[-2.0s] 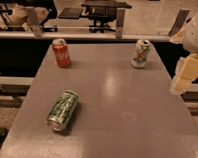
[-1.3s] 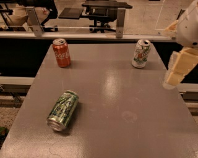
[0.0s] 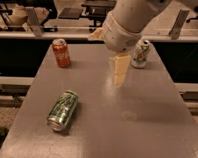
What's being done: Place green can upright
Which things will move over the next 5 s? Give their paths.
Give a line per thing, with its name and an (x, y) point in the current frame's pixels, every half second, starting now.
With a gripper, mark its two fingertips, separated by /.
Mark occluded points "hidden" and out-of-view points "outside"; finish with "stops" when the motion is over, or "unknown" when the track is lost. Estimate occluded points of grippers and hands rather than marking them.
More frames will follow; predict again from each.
green soda can: (63, 110) (63, 110) (63, 110) (63, 110) (63, 110) (63, 110) (62, 110) (64, 98) (65, 86) (66, 75) (66, 69)
robot gripper: (88, 38)/(116, 87) (70, 53)/(108, 92) (51, 67)/(100, 96) (38, 81)/(94, 100) (34, 93)/(92, 102) (39, 100)/(88, 106) (51, 105)/(79, 108) (52, 93)/(80, 96) (53, 80)/(80, 84) (54, 69)/(80, 74) (55, 61)/(81, 69)

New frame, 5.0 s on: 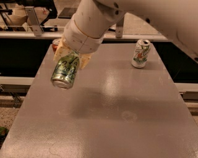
green soda can: (66, 69) (65, 65) (67, 61) (69, 60) (73, 59) (75, 59) (77, 60) (76, 62) (77, 66) (76, 70) (74, 74)
robot gripper: (55, 61)/(81, 69) (53, 59)/(80, 65) (53, 56)/(80, 58) (55, 57)/(78, 54) (58, 57)/(78, 52) (59, 57)/(78, 51) (61, 58)/(78, 51) (60, 60)/(77, 52) (62, 64)/(76, 54) (61, 68)/(76, 56) (61, 73)/(76, 58)

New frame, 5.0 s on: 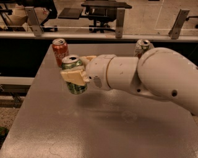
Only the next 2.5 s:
green soda can: (74, 74) (73, 81) (71, 87) (69, 91) (68, 94) (67, 95)
robot gripper: (61, 73)/(76, 58) (60, 81)/(75, 64) (58, 88)/(74, 70) (56, 92)/(72, 74) (54, 96)/(71, 77) (52, 98)/(71, 78)

